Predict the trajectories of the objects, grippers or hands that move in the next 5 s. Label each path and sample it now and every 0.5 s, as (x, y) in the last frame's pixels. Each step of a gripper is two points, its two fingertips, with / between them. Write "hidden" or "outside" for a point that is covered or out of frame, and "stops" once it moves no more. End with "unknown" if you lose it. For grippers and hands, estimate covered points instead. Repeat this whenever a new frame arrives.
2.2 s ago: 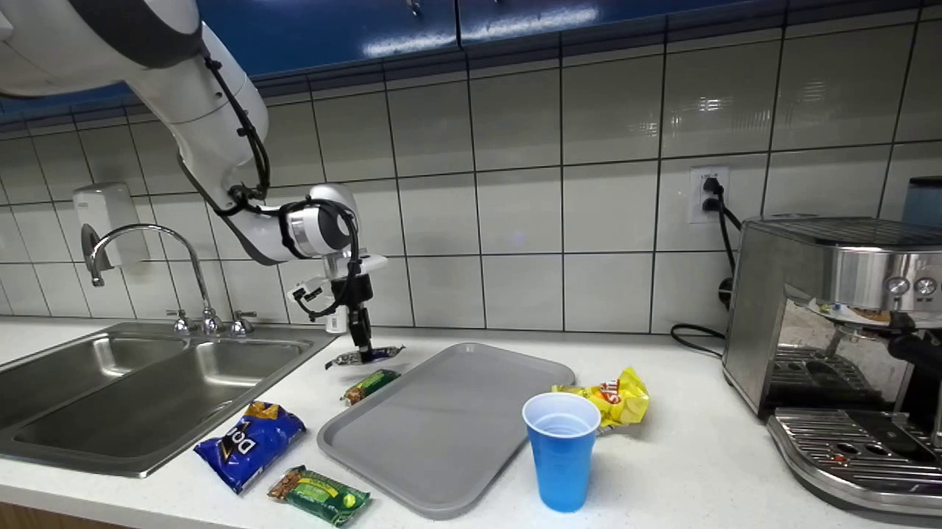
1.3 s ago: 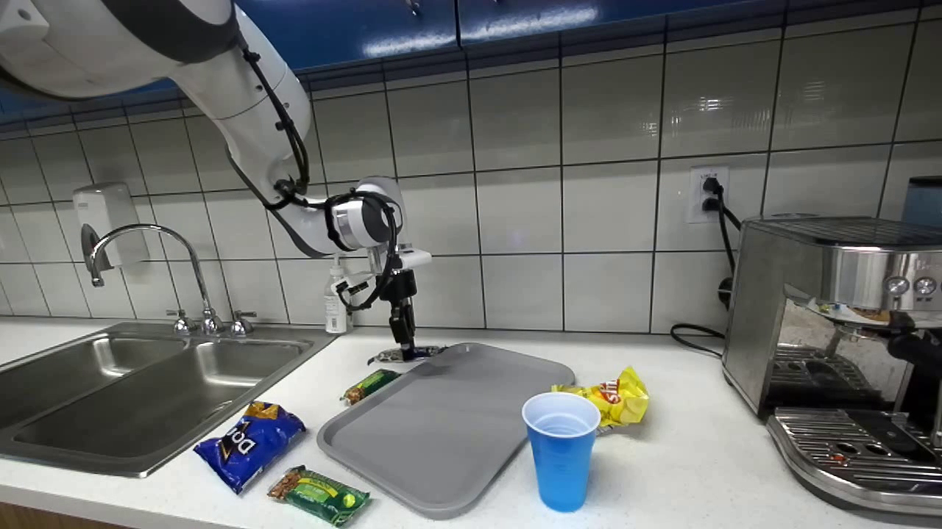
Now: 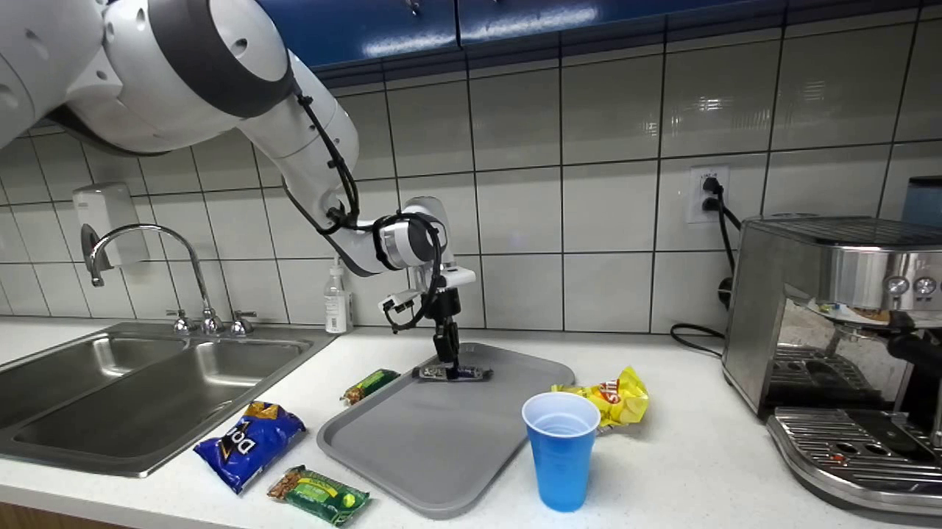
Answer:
gripper: (454, 380)/(456, 375) (451, 374)/(454, 362) (447, 362)/(449, 350) (434, 363)/(430, 351) (419, 362)/(406, 350) (407, 363)/(387, 353) (403, 365)/(382, 356) (402, 364)/(380, 355) (383, 355)/(357, 346) (356, 349)/(327, 340) (331, 349)/(297, 342)

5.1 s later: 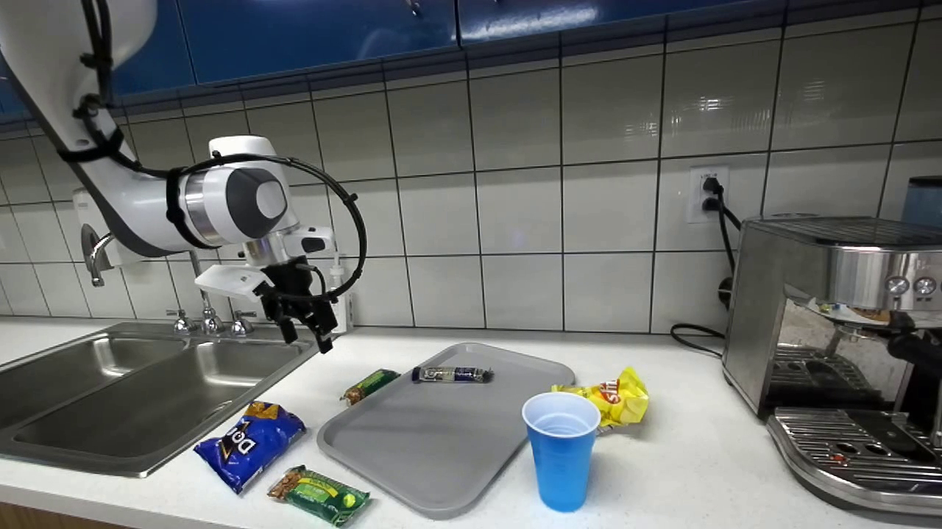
gripper: (328, 350)/(293, 343) (300, 360)/(263, 353) (298, 360)/(262, 353) (298, 361)/(262, 353) (294, 367)/(257, 360) (275, 388)/(236, 381) (265, 401)/(223, 397) (270, 406)/(228, 404) (269, 420)/(228, 419) (269, 426)/(227, 425) (269, 431)/(228, 430)

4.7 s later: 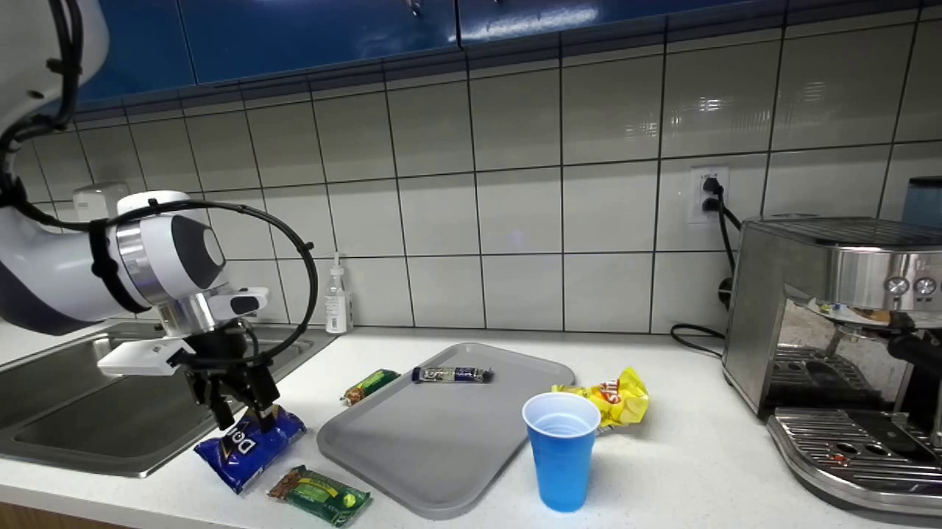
blue Doritos bag: (250, 444) (254, 445) (258, 446) (260, 447) (261, 437) (275, 420) (297, 403) (318, 386) (342, 381) (365, 388) (379, 402)
gripper: (269, 428)/(227, 427) (271, 432)/(230, 431) (265, 438)/(243, 437) (255, 439)/(254, 439) (255, 434)/(255, 434) (264, 403)/(263, 403) (286, 384)/(286, 384) (312, 375)/(311, 375) (335, 372)/(335, 372) (355, 379)/(355, 379) (370, 394)/(370, 394)

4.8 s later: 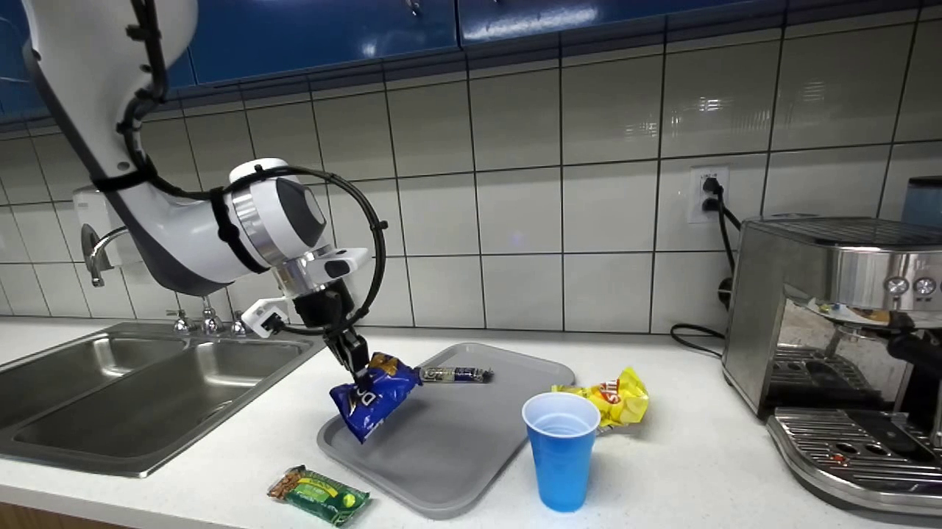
blue Doritos bag: (375, 395) (385, 413) stops
gripper: (366, 388)/(366, 387) (375, 405)/(375, 405) (386, 410)/(386, 410) (394, 408)/(383, 404) (396, 392)/(376, 385) (406, 376)/(386, 367) (429, 373)/(409, 362) (439, 373)/(417, 362) (439, 373)/(418, 362) (457, 357)/(435, 346) (490, 346)/(465, 336)

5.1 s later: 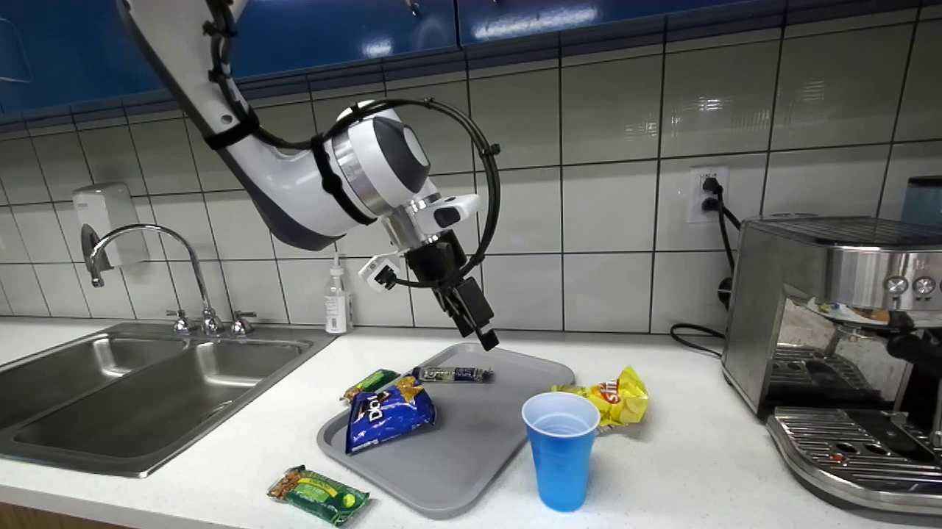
blue plastic cup: (561, 450) (561, 450) (561, 450) (561, 450) (561, 450) (561, 450) (561, 450) (563, 441) (566, 428) (569, 414) (560, 386)
gripper: (493, 346)/(468, 336) (512, 345)/(485, 334) (532, 352)/(505, 339) (547, 379)/(519, 364) (553, 404)/(526, 386) (553, 421)/(530, 399) (556, 426)/(536, 402) (561, 419)/(547, 403) (556, 411)/(554, 409) (565, 390)/(563, 389) (558, 355)/(556, 355)

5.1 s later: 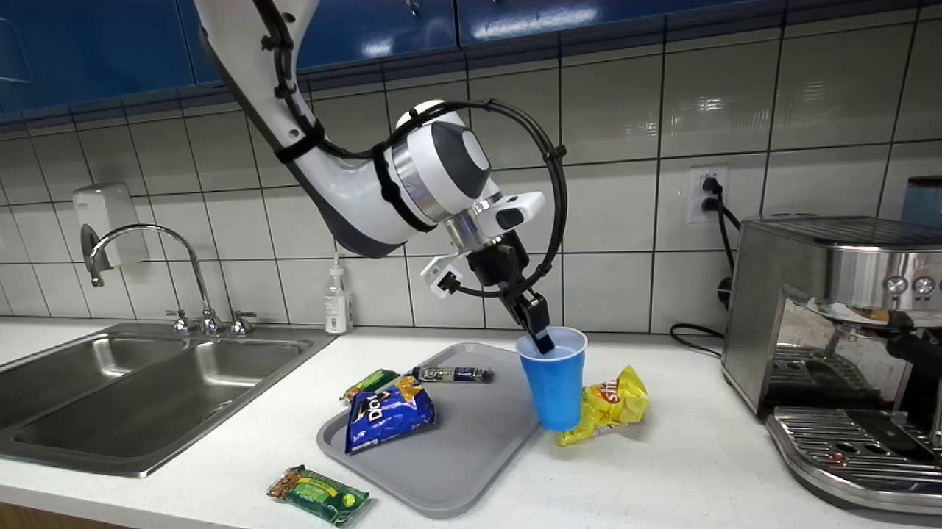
blue plastic cup: (555, 378) (504, 368) (482, 373) (469, 378) (468, 381) (466, 387) (465, 394) (467, 405) stops
gripper: (548, 351)/(547, 350) (496, 343)/(495, 343) (469, 349)/(468, 349) (464, 355)/(463, 354) (463, 356)/(461, 356) (461, 362)/(460, 362) (460, 370)/(459, 369) (461, 375)/(458, 374) (467, 377)/(450, 369) (469, 373)/(443, 361) (469, 363)/(442, 350)

